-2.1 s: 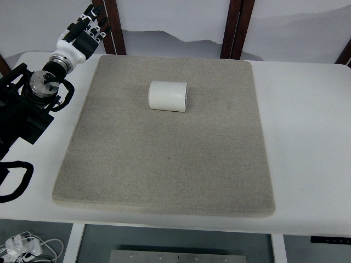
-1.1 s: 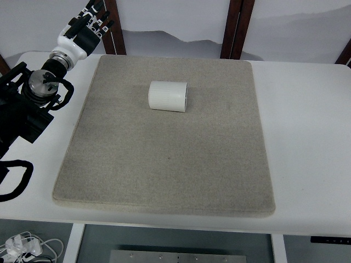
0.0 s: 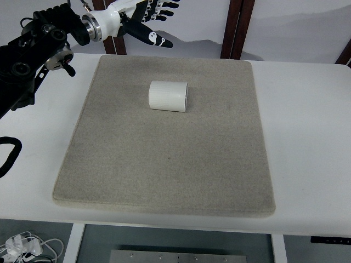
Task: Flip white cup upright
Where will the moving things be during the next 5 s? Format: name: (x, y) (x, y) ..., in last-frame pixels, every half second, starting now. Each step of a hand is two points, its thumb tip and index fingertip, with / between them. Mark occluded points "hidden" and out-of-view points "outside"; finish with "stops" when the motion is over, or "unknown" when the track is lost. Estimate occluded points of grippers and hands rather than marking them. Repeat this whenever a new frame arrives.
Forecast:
white cup: (168, 96) (168, 96) (168, 96) (168, 96) (168, 96) (168, 96) (167, 95) (173, 84) (175, 55) (161, 36) (148, 39)
black and white robot hand: (172, 45)/(179, 0) (166, 77)/(184, 37) (163, 100)/(186, 66) (165, 104)/(188, 72) (168, 107)/(190, 76) (172, 109)/(193, 79) (172, 107)/(190, 83) (179, 94)/(194, 69) (179, 58)/(188, 30) (161, 35)/(164, 5) (146, 39)/(145, 8)

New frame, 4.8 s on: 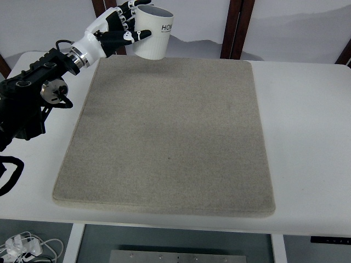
white cup: (153, 32) (142, 47) (138, 60) (150, 67) (161, 74) (160, 81) (157, 88) (153, 93) stops
black and white robot hand: (151, 33)/(151, 1) (141, 47)/(139, 17) (137, 61)/(135, 32) (149, 69)/(148, 40) (162, 76)/(160, 48) (164, 80)/(161, 49) (164, 83)/(159, 49) (159, 75)/(154, 41) (133, 46)/(129, 24) (107, 17)/(103, 6) (91, 13)/(91, 2)

